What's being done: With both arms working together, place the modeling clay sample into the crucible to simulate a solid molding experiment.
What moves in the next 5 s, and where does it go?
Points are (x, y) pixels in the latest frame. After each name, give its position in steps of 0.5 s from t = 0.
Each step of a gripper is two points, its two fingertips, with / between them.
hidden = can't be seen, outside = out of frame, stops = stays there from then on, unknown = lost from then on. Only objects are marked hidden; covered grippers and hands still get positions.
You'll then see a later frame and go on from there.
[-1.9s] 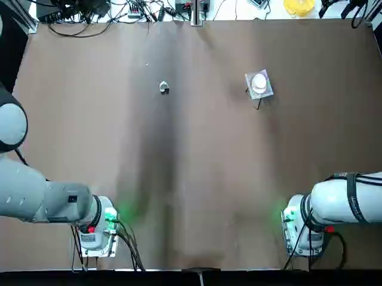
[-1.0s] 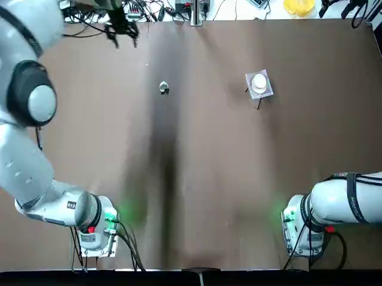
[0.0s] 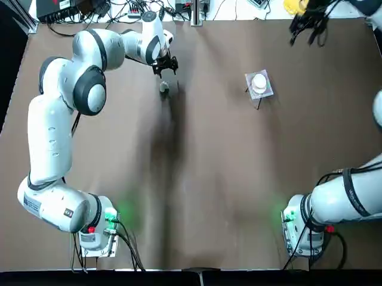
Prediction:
white modeling clay sample: (164, 86) (164, 86) (164, 86) (163, 86) (164, 82) (167, 64) (179, 53) (188, 51) (193, 50) (197, 53) (200, 57)
white ceramic crucible: (259, 81) (259, 81) (259, 81) (259, 81) (259, 81) (259, 81) (259, 81) (254, 78) (241, 73) (230, 71) (219, 71)
left gripper: (161, 78)/(175, 75) (160, 84)/(174, 81) (159, 88)/(171, 86) (160, 88)/(168, 87) (161, 84)/(167, 83) (164, 67)/(171, 64) (176, 57)/(183, 51) (186, 57)/(193, 49) (191, 56)/(197, 48) (195, 58)/(201, 50) (198, 62)/(205, 54)
right gripper: (291, 45)/(310, 45) (278, 62)/(293, 62) (272, 74)/(283, 74) (267, 78)/(274, 78) (263, 82)/(269, 83) (262, 85)/(267, 85) (262, 85)/(265, 85) (258, 81)/(261, 82) (245, 77)/(248, 78) (234, 76)/(236, 77) (222, 75)/(225, 77)

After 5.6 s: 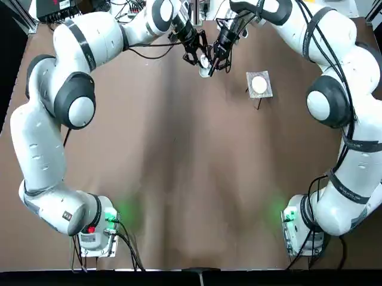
white modeling clay sample: (204, 62) (204, 58) (205, 55) (206, 55) (206, 54) (207, 56) (215, 58) (234, 58) (254, 61) (259, 70) (260, 73)
white ceramic crucible: (206, 70) (206, 67) (206, 64) (207, 60) (207, 56) (208, 57) (215, 60) (236, 60) (255, 62) (260, 72) (261, 74)
left gripper: (202, 67)/(209, 60) (200, 69)/(211, 57) (198, 70)/(212, 56) (199, 72)/(212, 57) (200, 74)/(213, 58) (194, 74)/(206, 57) (170, 65)/(185, 50) (135, 48)/(151, 38) (101, 33)/(120, 29) (78, 23)/(100, 23) (77, 25)/(98, 26)
right gripper: (209, 75)/(211, 76) (209, 72)/(211, 74) (209, 69)/(211, 71) (209, 66)/(212, 67) (210, 62)/(212, 63) (210, 63)/(213, 65) (217, 65)/(219, 67) (238, 64)/(241, 66) (258, 66)/(261, 68) (263, 75)/(266, 77) (264, 78)/(267, 80)

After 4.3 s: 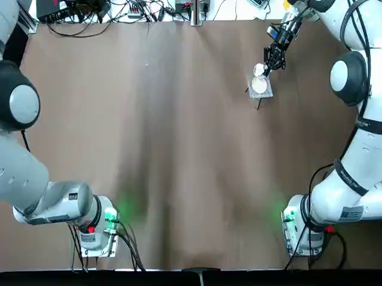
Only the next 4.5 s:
left gripper: (79, 23)/(100, 21) (77, 24)/(99, 25) (76, 26)/(97, 28) (75, 27)/(95, 31) (74, 27)/(95, 30) stops
right gripper: (263, 74)/(266, 76) (263, 77)/(267, 79) (264, 80)/(267, 82) (263, 82)/(268, 85) (263, 80)/(272, 85) (266, 80)/(275, 85) (281, 62)/(293, 68) (299, 40)/(314, 45) (315, 21)/(334, 25) (320, 14)/(342, 16)

